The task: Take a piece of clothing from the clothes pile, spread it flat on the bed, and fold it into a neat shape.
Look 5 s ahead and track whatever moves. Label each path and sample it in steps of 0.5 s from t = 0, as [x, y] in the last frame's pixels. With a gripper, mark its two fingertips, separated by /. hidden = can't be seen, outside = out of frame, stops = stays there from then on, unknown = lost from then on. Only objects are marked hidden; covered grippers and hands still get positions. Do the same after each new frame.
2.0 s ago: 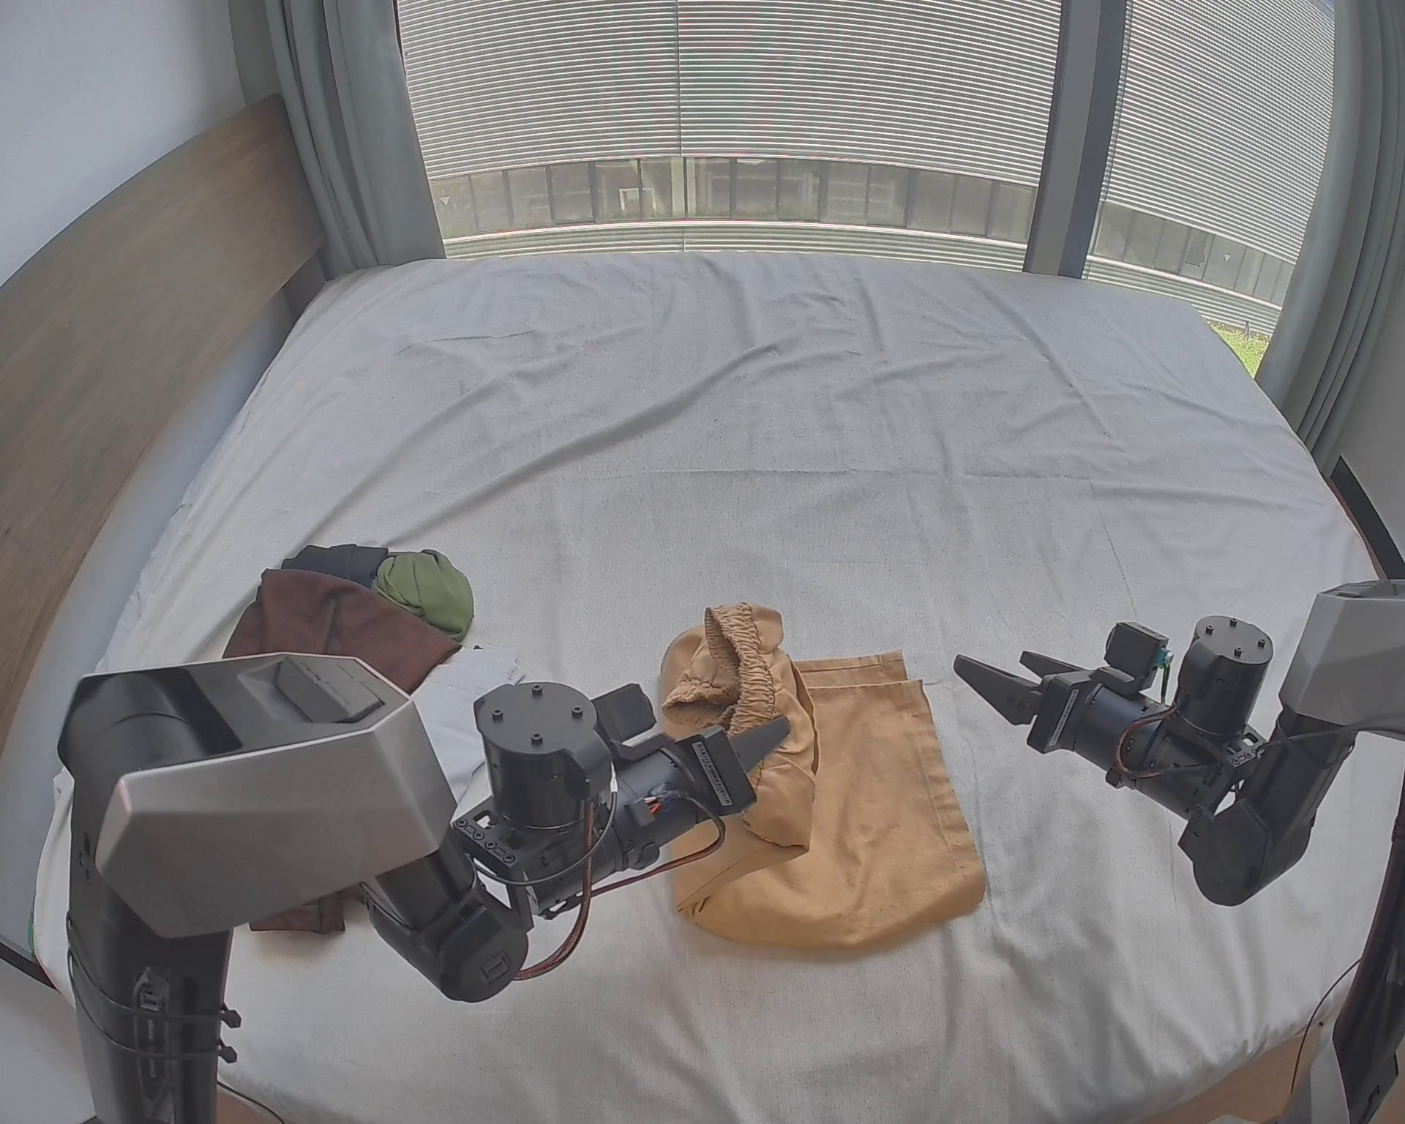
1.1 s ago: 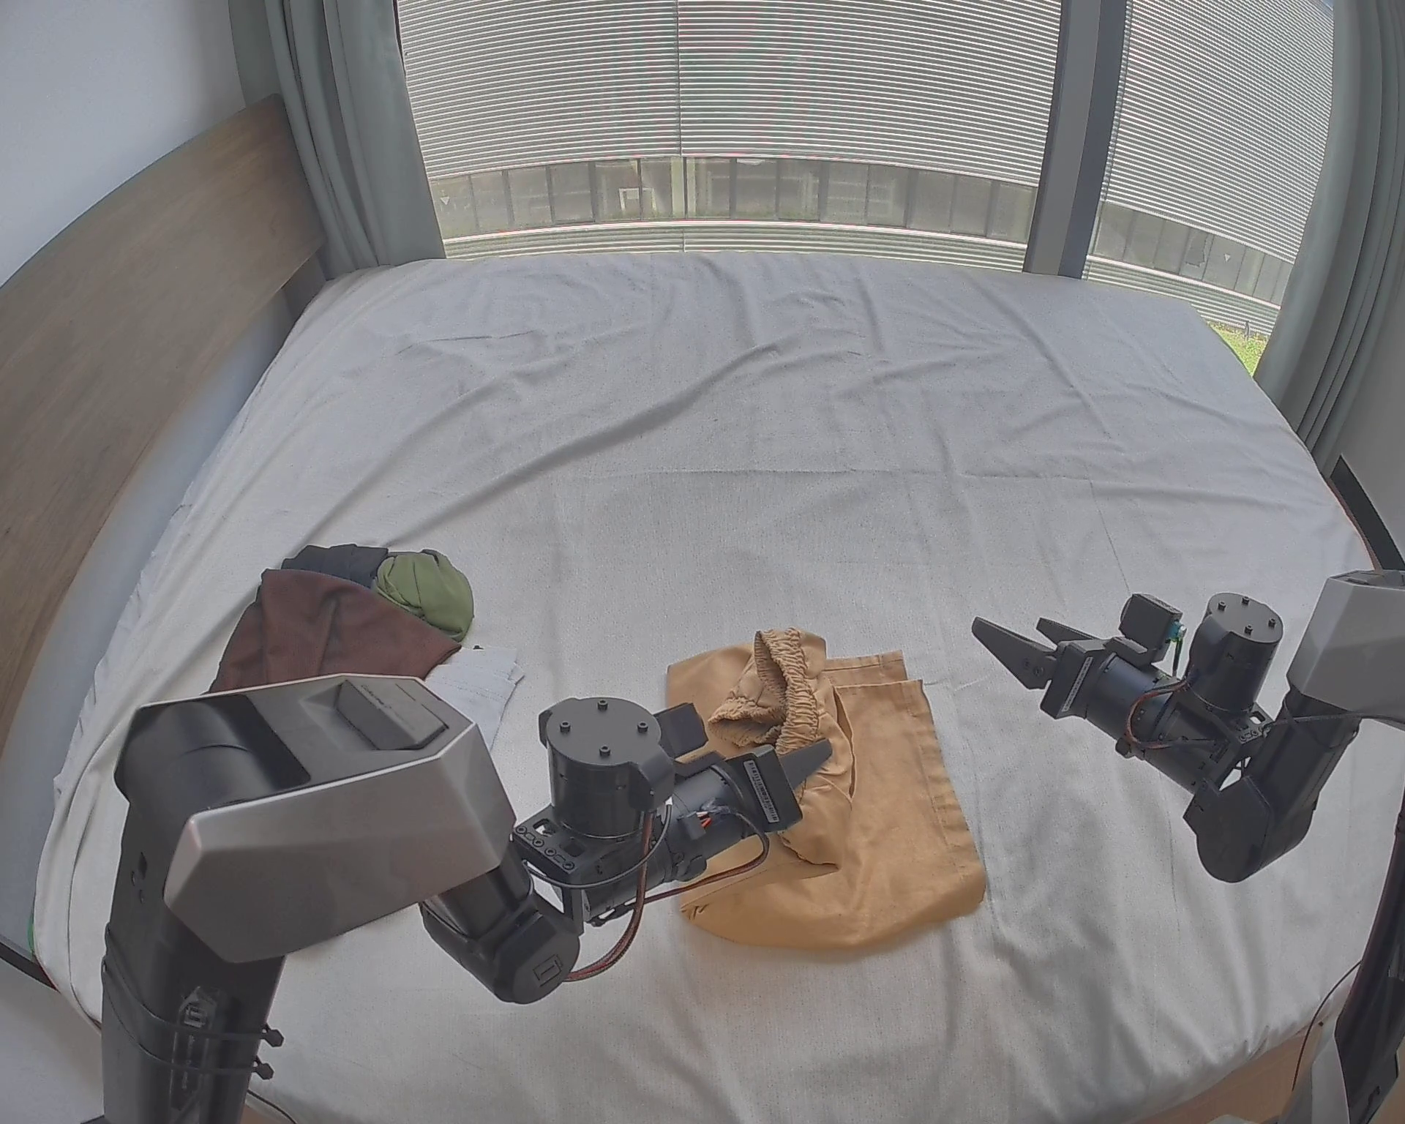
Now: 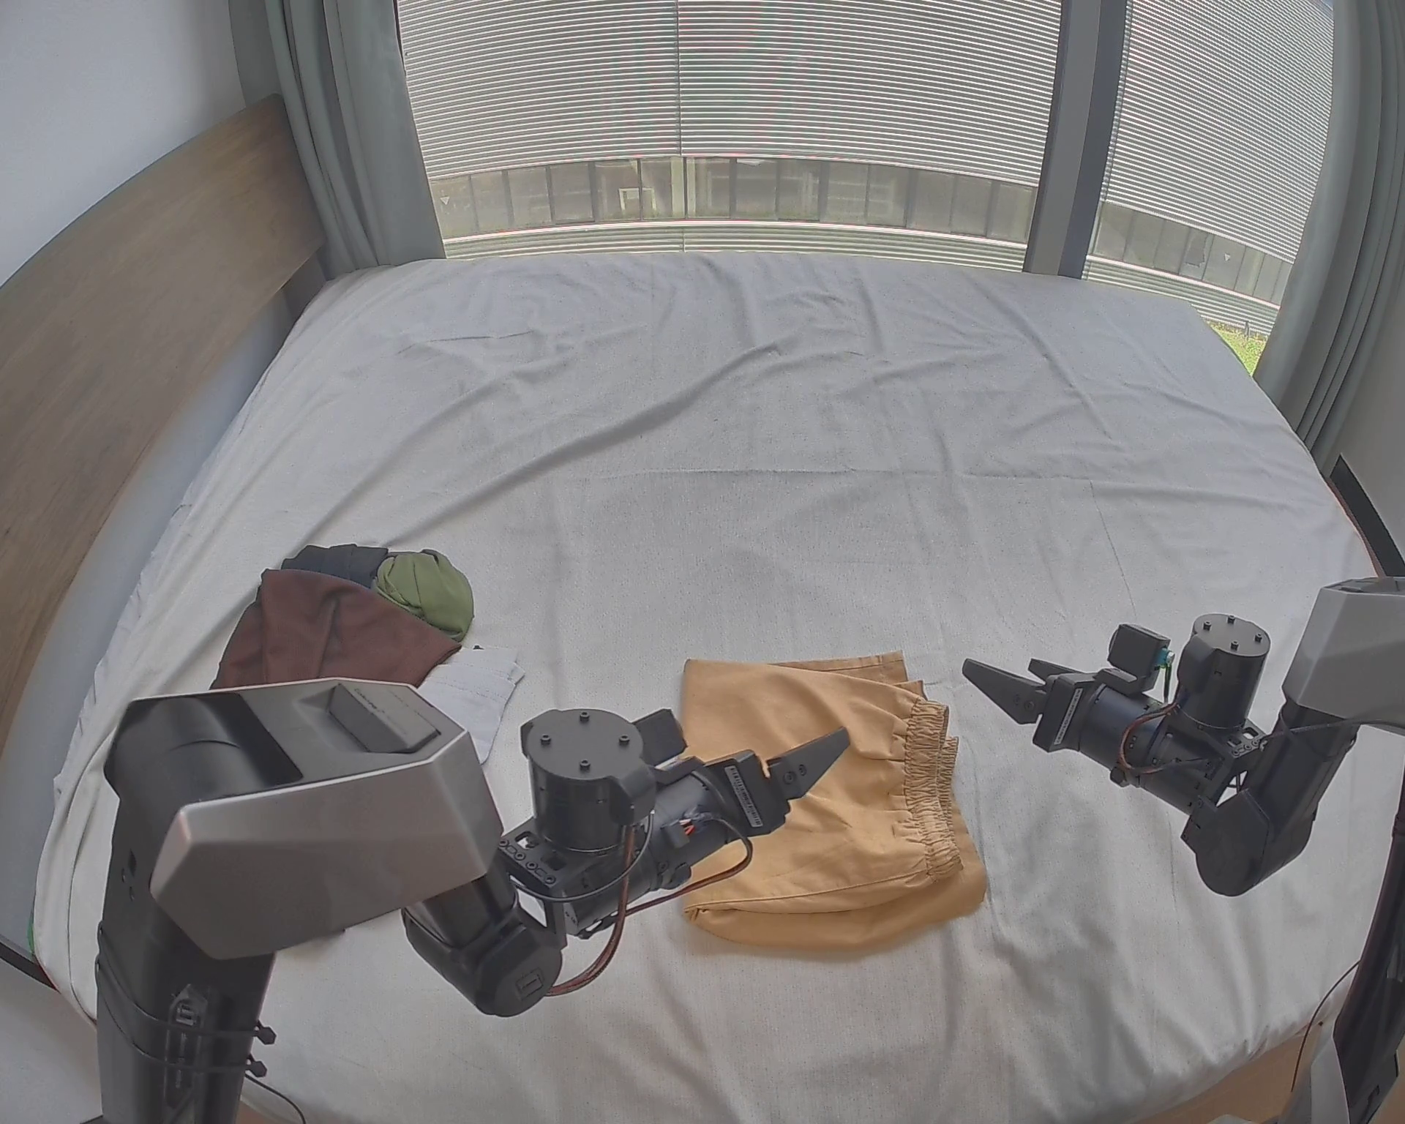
tan shorts: [823, 803] [823, 803] [823, 803] [823, 803] [823, 803] [822, 802] [818, 801] [807, 800] [796, 775] [782, 717] [770, 631]
robot's left gripper: [758, 757]/[842, 733] [626, 739]/[702, 711] [481, 696]/[561, 692] [432, 770]/[523, 819] [440, 800]/[530, 847] [440, 806]/[529, 854] [439, 808]/[529, 856] [437, 805]/[525, 852] [420, 788]/[509, 835] stops
robot's right gripper: [970, 658]/[1035, 658] [959, 685]/[1025, 680] [948, 708]/[1015, 701] [930, 782]/[998, 776] [918, 834]/[986, 832] [870, 856]/[937, 864] [860, 847]/[926, 856] [867, 841]/[876, 842] [821, 788]/[829, 788] [814, 686]/[823, 687] [802, 569]/[810, 572]

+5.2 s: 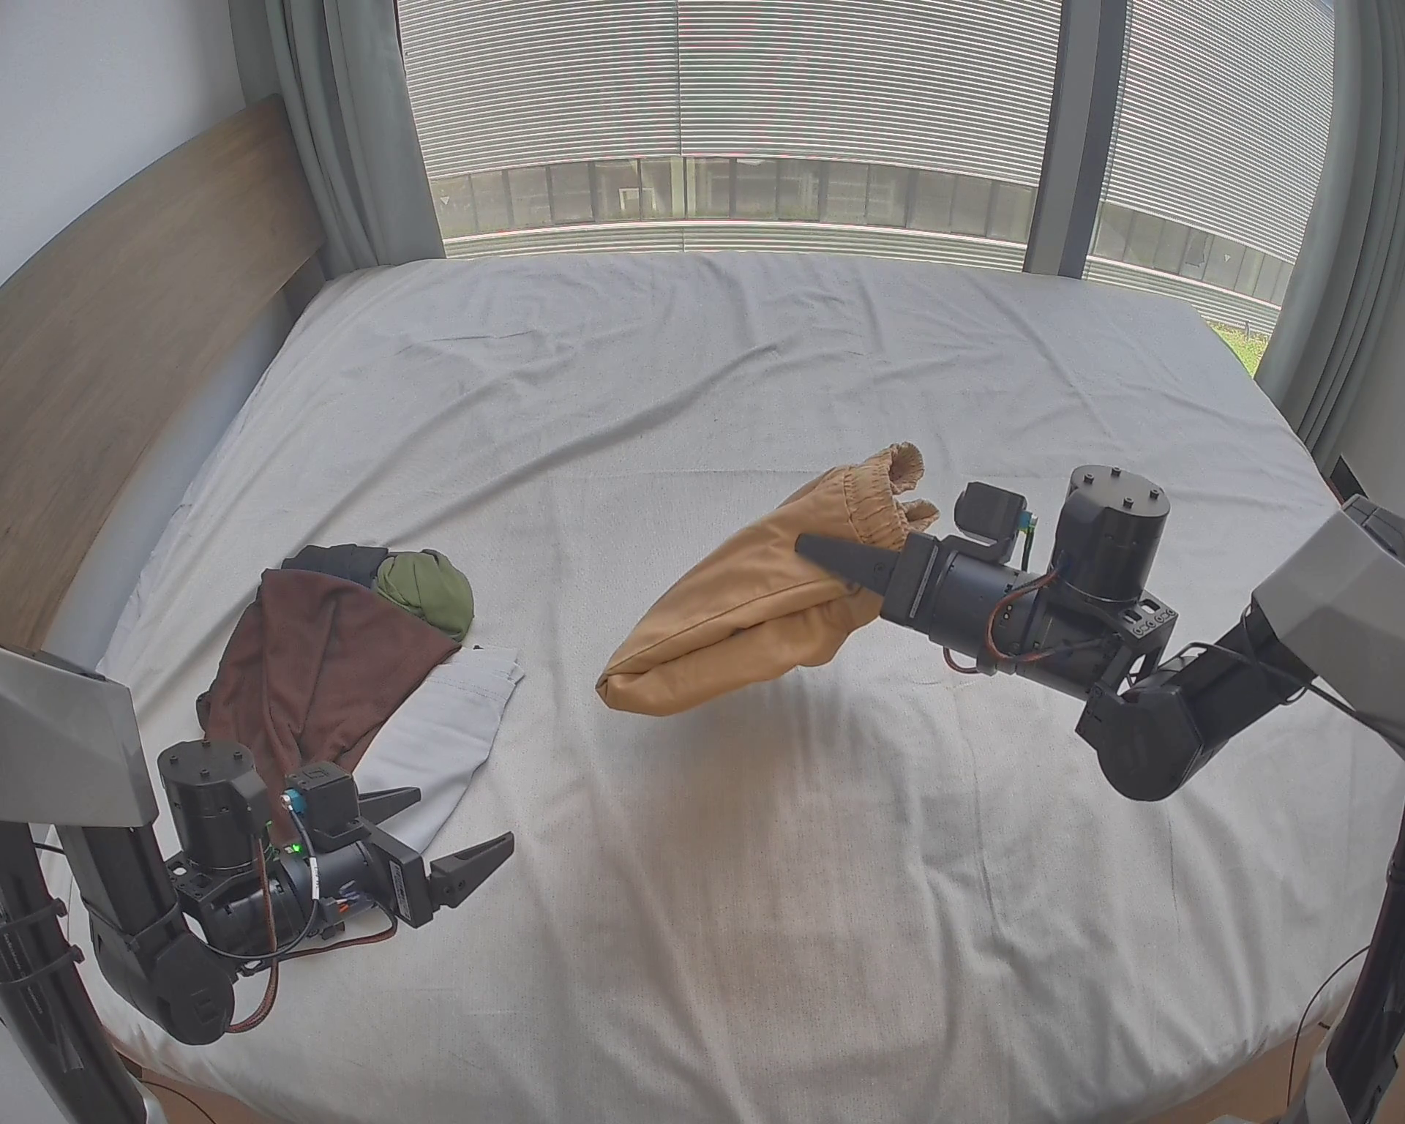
tan shorts: [766, 593] [751, 551] [751, 536] [735, 498] [740, 574] [756, 619] [767, 625] [772, 632] stops
robot's right gripper: [803, 531]/[810, 535] [784, 493]/[792, 497] [781, 484]/[789, 489] [765, 438]/[773, 443] [768, 551]/[776, 553] [809, 620]/[818, 621] [807, 625]/[820, 627] [818, 608]/[875, 614] [834, 500]/[892, 508] [779, 583]/[840, 586] [788, 670]/[850, 667]

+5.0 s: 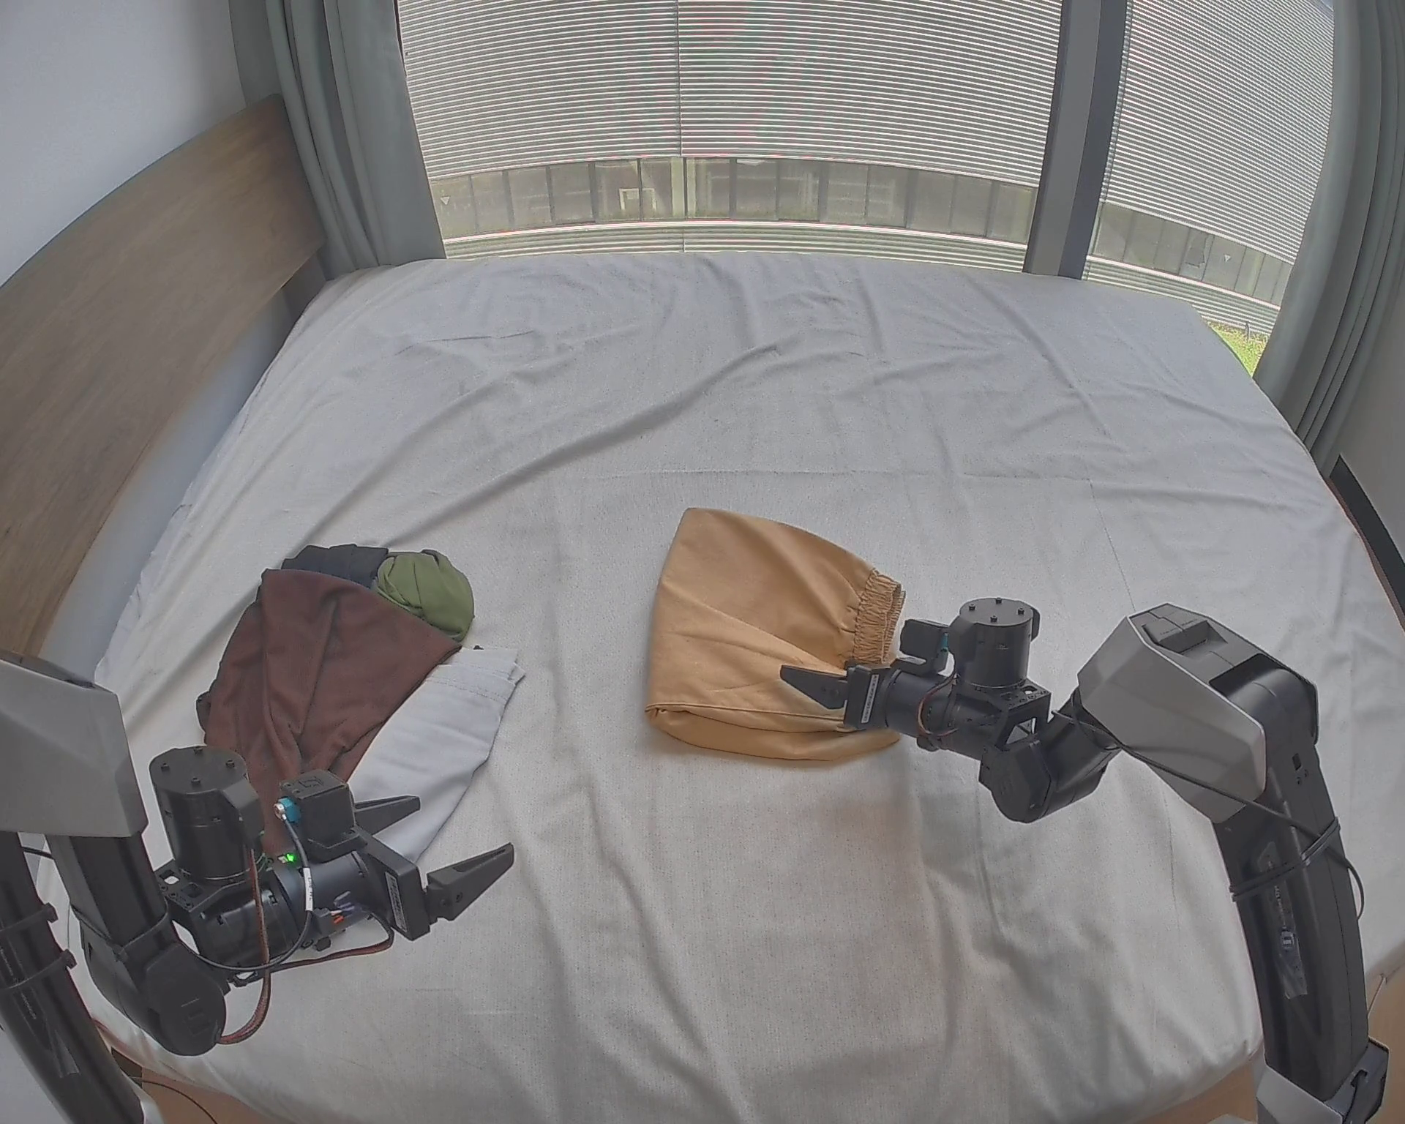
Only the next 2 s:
robot's left gripper: [418, 800]/[508, 849] [416, 768]/[504, 811] [330, 668]/[414, 699] [207, 769]/[280, 811] [148, 930]/[233, 1007]
robot's right gripper: [788, 670]/[850, 667] [824, 614]/[889, 613] [1025, 545]/[1085, 532] [1304, 705]/[1332, 647] [1317, 911]/[1374, 854]

